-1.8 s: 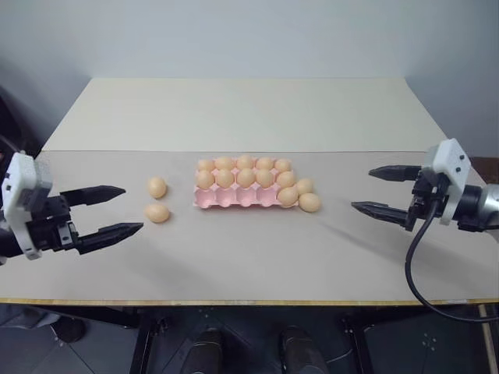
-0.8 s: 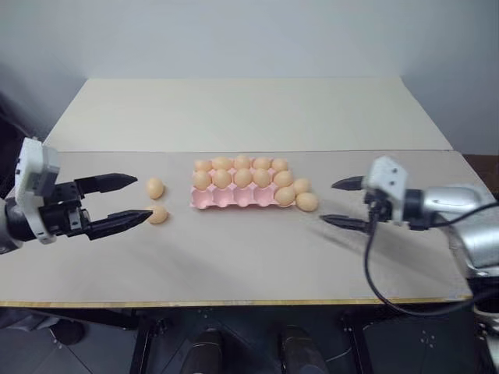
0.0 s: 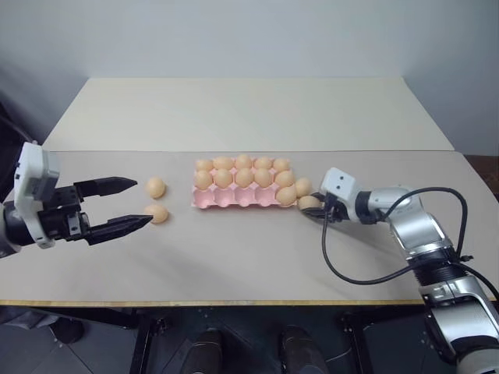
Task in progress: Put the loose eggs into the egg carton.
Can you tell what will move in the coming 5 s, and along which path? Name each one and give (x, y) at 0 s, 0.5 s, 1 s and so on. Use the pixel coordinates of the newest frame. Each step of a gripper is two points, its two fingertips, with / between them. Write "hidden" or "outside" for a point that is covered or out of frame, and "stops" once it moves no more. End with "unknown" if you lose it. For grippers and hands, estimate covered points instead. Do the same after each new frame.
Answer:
light brown egg: (309, 204) (279, 178) (269, 188) (264, 192) (263, 192) (262, 192) (261, 192) hidden hidden (264, 192) (262, 192)
light brown egg: (302, 188) hidden (306, 190) (306, 190) (306, 190) (307, 188) (317, 183) (272, 181) (237, 188) (240, 194) (242, 195)
left gripper: (138, 182)/(154, 217) (141, 181)/(156, 217) (144, 184)/(159, 219) (141, 185)/(156, 220) (134, 186)/(150, 220) (132, 183)/(148, 218) (132, 184)/(149, 219) (131, 185)/(148, 219) (131, 186)/(149, 220) (128, 188)/(145, 221) (121, 194)/(139, 226)
right gripper: (310, 195)/(301, 210) (281, 166)/(270, 185) (273, 162)/(261, 189) (283, 164)/(271, 195) (306, 171)/(294, 202) (310, 173)/(303, 203) (314, 171)/(309, 194) (268, 168)/(263, 191) (231, 167)/(225, 197) (272, 150)/(260, 186) (319, 164)/(305, 199)

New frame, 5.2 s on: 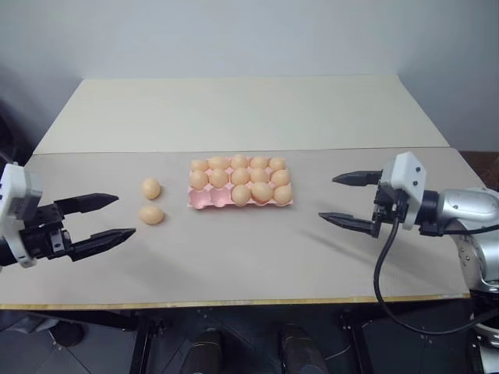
light brown egg: (151, 215) (154, 214) (155, 212) (157, 209) (174, 189) (221, 190) (221, 194) (224, 194) stops
left gripper: (119, 198)/(136, 230) (113, 203)/(148, 210) (128, 202)/(160, 207) (144, 202)/(172, 204) (169, 180)/(196, 187) (214, 174)/(239, 187) (175, 142)/(201, 161) (104, 191)/(127, 217) (118, 188)/(141, 206) (134, 183)/(156, 192) (149, 181)/(171, 182)
right gripper: (331, 180)/(318, 214) (334, 173)/(320, 207) (334, 170)/(319, 204) (334, 167)/(318, 201) (335, 165)/(317, 199) (336, 168)/(317, 201) (338, 166)/(317, 199) (338, 174)/(320, 205) (334, 168)/(318, 200) (330, 160)/(314, 193) (328, 153)/(311, 187)

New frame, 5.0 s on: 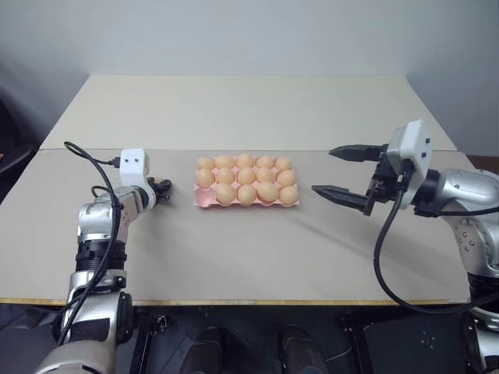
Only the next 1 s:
light brown egg: (158, 185) (195, 191) (200, 197)
left gripper: (149, 181)/(171, 182) (194, 181)/(214, 189) (172, 153)/(197, 170)

